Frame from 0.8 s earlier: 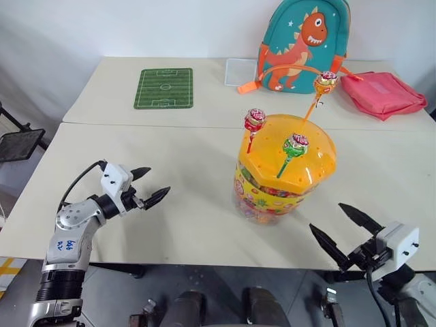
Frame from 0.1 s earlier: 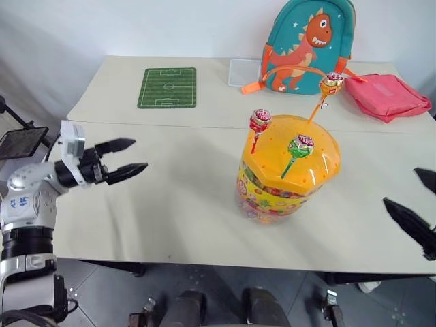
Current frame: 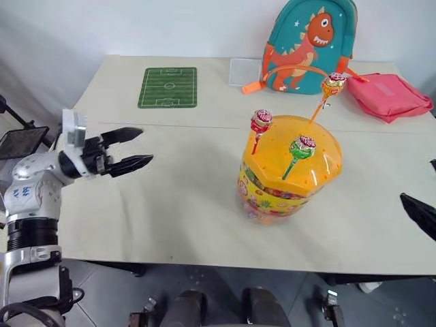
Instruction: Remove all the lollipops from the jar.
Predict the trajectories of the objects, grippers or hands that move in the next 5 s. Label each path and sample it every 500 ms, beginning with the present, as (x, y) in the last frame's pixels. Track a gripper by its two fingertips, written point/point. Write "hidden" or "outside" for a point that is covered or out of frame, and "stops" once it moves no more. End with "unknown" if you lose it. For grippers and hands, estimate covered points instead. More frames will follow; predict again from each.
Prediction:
red lollipop: (261, 128) (258, 128) (264, 125) (225, 139) (158, 164) (97, 189) hidden (103, 183) (104, 182) (104, 182) (100, 185)
green lollipop: (300, 152) (298, 151) (301, 151) (301, 152) (300, 152) (297, 153) (297, 151) (299, 151) (303, 153) (304, 137) (204, 145)
left gripper: (143, 131)/(153, 156) (240, 105)/(229, 149) (261, 124)/(258, 141) (231, 145)/(233, 150) (168, 166)/(171, 169) (113, 181)/(116, 184) (191, 144)/(186, 165) (270, 134)/(256, 168) (302, 148)/(293, 177) (309, 150)/(307, 160) (209, 156)/(210, 160)
right gripper: (430, 161)/(400, 195) (410, 176)/(374, 219) (413, 172)/(373, 211) (406, 170)/(371, 210) (393, 171)/(367, 213) (394, 169)/(374, 213) (405, 189)/(387, 242) (402, 203)/(381, 260) (406, 208)/(378, 261) (413, 208)/(382, 261) (390, 189)/(370, 244)

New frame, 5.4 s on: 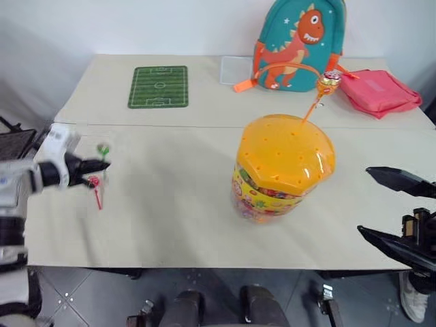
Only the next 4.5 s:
red lollipop: (95, 189) (74, 174) (63, 174) hidden (54, 179) (55, 179) (60, 177) stops
green lollipop: (104, 157) (76, 183) (91, 183) hidden hidden hidden hidden hidden hidden (96, 181)
orange lollipop: (325, 89) (339, 93) (330, 91) (323, 89) (324, 87) (326, 82) (396, 92) (388, 165) (383, 178) (386, 177)
left gripper: (109, 163)/(110, 165) (79, 184)/(83, 188) (121, 168)/(128, 181) (176, 148)/(182, 180) (195, 137)/(204, 177) (200, 134)/(209, 174) (212, 143)/(217, 185) (213, 150)/(214, 195) (206, 151)/(208, 193) (179, 164)/(188, 197)
right gripper: (366, 170)/(358, 227) (341, 181)/(344, 244) (348, 153)/(339, 193) (340, 112)/(321, 130) (307, 100)/(293, 117) (303, 106)/(300, 111) (375, 115)/(373, 118) (382, 180)/(380, 182) (405, 196)/(385, 201) (381, 182)/(361, 206)

